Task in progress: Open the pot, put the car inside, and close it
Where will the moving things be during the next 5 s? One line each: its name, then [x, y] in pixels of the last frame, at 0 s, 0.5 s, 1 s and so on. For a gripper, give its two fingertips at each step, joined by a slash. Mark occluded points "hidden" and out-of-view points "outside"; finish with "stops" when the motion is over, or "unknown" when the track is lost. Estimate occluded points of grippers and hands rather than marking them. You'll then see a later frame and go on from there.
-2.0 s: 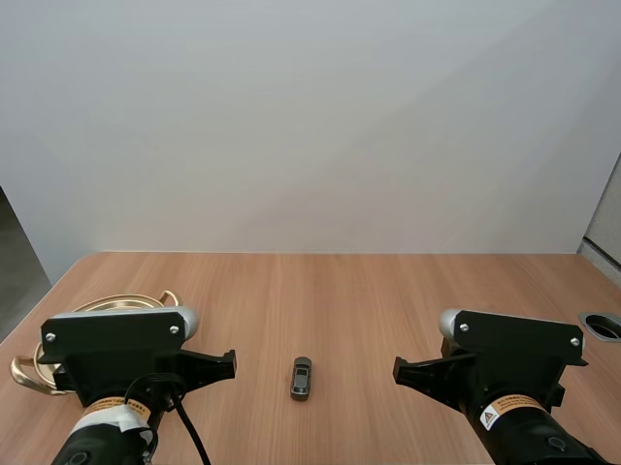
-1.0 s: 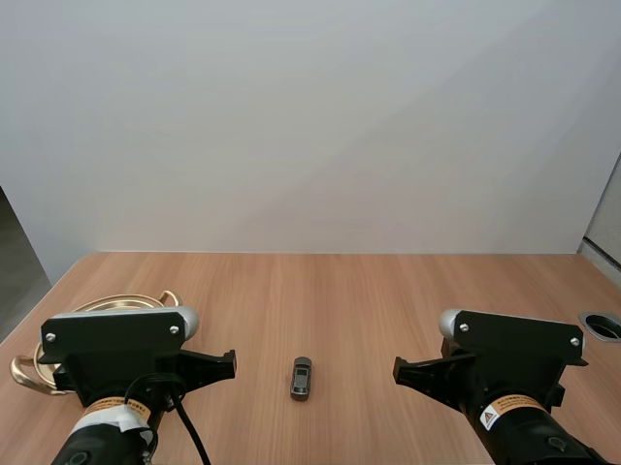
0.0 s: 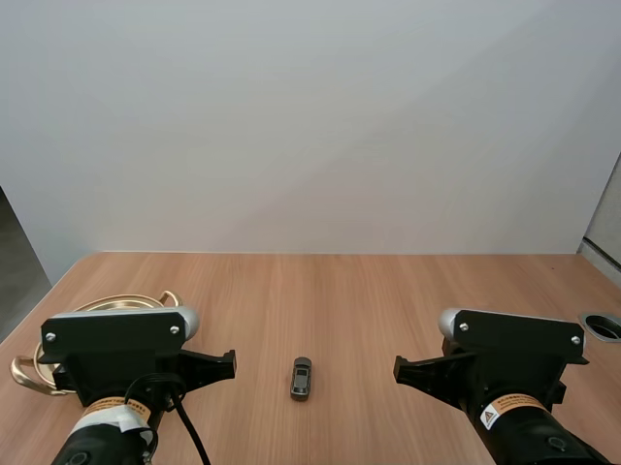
robot's left gripper: [179, 323]/[179, 323] [163, 263]/[163, 263] [96, 89]/[96, 89] [59, 163]/[59, 163] outside/[67, 273] [12, 330]/[88, 341] [47, 294]/[114, 305] [60, 307]/[122, 318] [75, 314]/[133, 324] [80, 318]/[138, 327] [86, 309]/[142, 319]
robot's right gripper: [451, 342]/[451, 342] [460, 286]/[460, 286] [464, 133]/[464, 133] [404, 102]/[404, 102] [325, 202]/[370, 182] [281, 268]/[326, 253] [280, 276]/[325, 260] stops

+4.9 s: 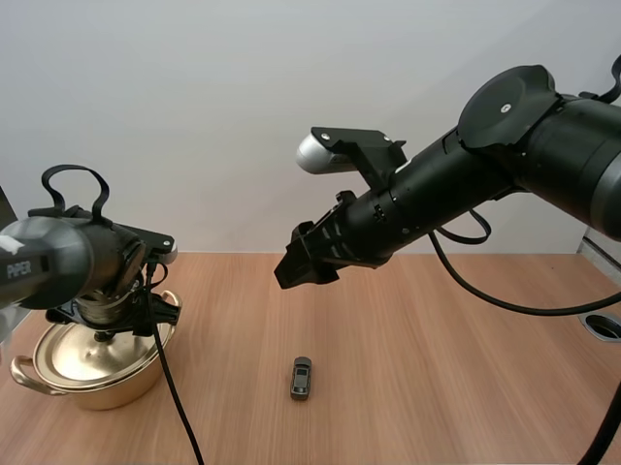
gold lid with black knob: [102, 342] [99, 341] [92, 344] [94, 312] [82, 276] [54, 239] [41, 235] [45, 239] [46, 239] [46, 239] [41, 235]
dark gray toy car: [301, 379] [301, 379] [301, 379] [301, 379] [301, 379] [301, 379] [301, 379] [301, 379] [301, 379] [298, 379] [283, 365]
robot's left gripper: [86, 311]/[142, 320] [92, 321]/[146, 330] [92, 330]/[136, 336] [105, 320]/[131, 324] [62, 218]/[88, 221] [26, 196]/[62, 199] [19, 201]/[58, 203] [19, 202]/[58, 205] stops
robot's right gripper: [280, 276]/[325, 260] [280, 276]/[325, 260] [280, 276]/[325, 260] [280, 276]/[325, 260] [280, 276]/[325, 260] [279, 317]/[320, 309] [292, 381]/[330, 366] [291, 392]/[324, 364] [282, 390]/[316, 365] [275, 407]/[306, 377] [300, 397]/[312, 380]

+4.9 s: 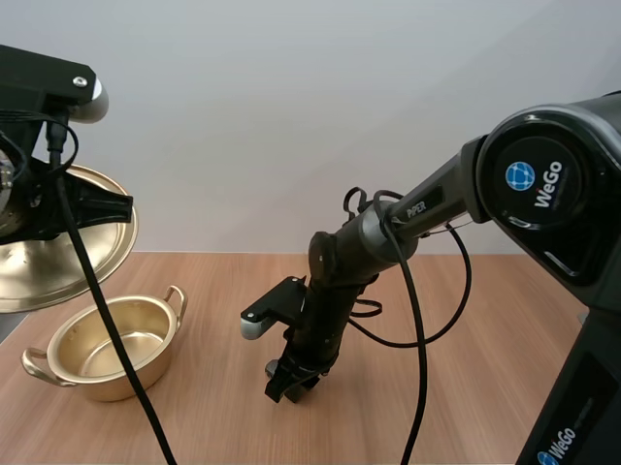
gold lid with black knob: [46, 239] [21, 217] [9, 184] [0, 157] [0, 157] [0, 157] [0, 157] [0, 177] [35, 270] [79, 304] [106, 319]
dark gray toy car: [286, 380] [270, 308] [191, 298] [125, 292] [112, 307] [112, 334] [115, 336] [134, 338] [138, 337] [138, 337] hidden
robot's left gripper: [19, 200]/[58, 204] outside/[30, 186] outside outside outside outside outside outside outside/[22, 243] [70, 275]/[100, 280] [88, 291]/[114, 293]
robot's right gripper: [299, 405]/[312, 389] [273, 335]/[286, 320] [189, 332]/[202, 313] [137, 316]/[149, 295] [115, 328]/[126, 308] [122, 349]/[131, 329] [118, 354]/[133, 323] [99, 311]/[120, 268] [242, 193]/[243, 192] [293, 108]/[293, 108] [322, 37]/[322, 37]

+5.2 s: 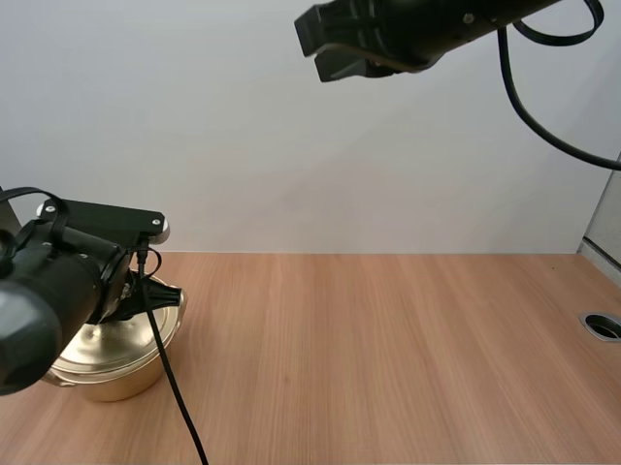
gold lid with black knob: [113, 325] [89, 325] [99, 331] [106, 332] [103, 333] [103, 333] [103, 333] [102, 332] [101, 331] [99, 321] [113, 328]
robot's left gripper: [99, 294]/[124, 295] [84, 299]/[108, 299] [95, 304]/[118, 305] [100, 311]/[122, 311] [95, 309]/[122, 312] [54, 257]/[115, 267] [65, 280]/[119, 284] [76, 308]/[125, 310] [94, 316]/[116, 317] [92, 304]/[115, 304] [106, 313]/[128, 312]
robot's right gripper: [322, 65]/[322, 65] [329, 85]/[329, 85] [329, 81]/[329, 81] [326, 79]/[326, 79] [326, 79]/[326, 79] [326, 79]/[326, 79] [326, 79]/[326, 79] [326, 79]/[326, 79] [320, 76]/[320, 76] stops

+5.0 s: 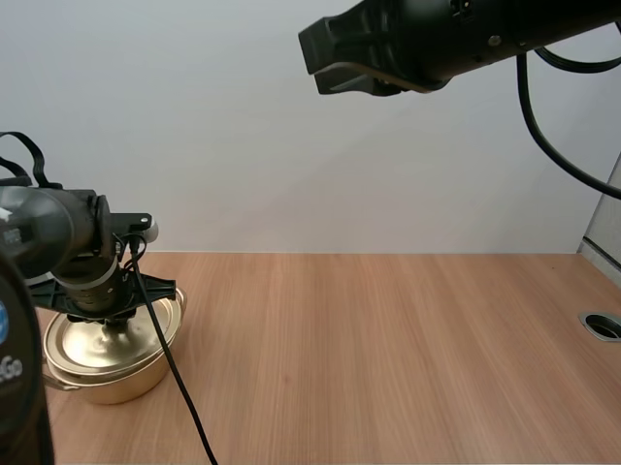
robot's left gripper: [106, 313]/[128, 312] [107, 317]/[129, 316] [108, 322]/[130, 321] [93, 313]/[140, 315] [64, 256]/[116, 266] [41, 240]/[104, 253] [74, 250]/[79, 252] [154, 219]/[154, 219] [178, 239]/[178, 239] [180, 269]/[180, 269] [186, 328]/[186, 328]
robot's right gripper: [320, 76]/[320, 76] [320, 76]/[320, 76] [319, 76]/[319, 76] [317, 75]/[317, 75] [317, 75]/[317, 75] [317, 75]/[317, 75] [381, 97]/[381, 97] [459, 167]/[459, 167] [445, 231]/[445, 231] [413, 301]/[413, 301] [456, 315]/[456, 315]

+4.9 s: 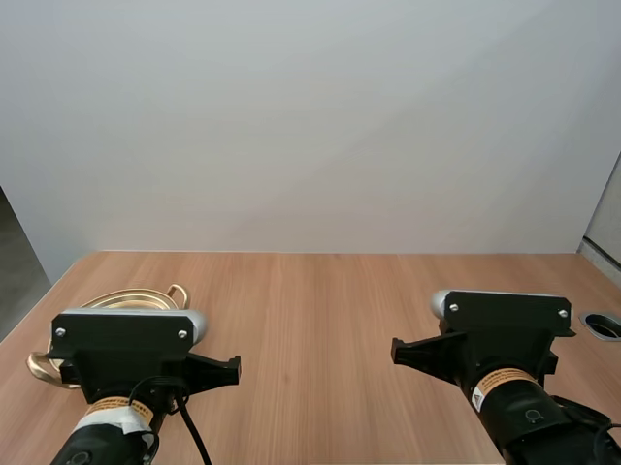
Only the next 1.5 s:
robot's right gripper: [448, 318]/[448, 318] [469, 334]/[469, 334] [456, 340]/[456, 340] [454, 339]/[454, 339]

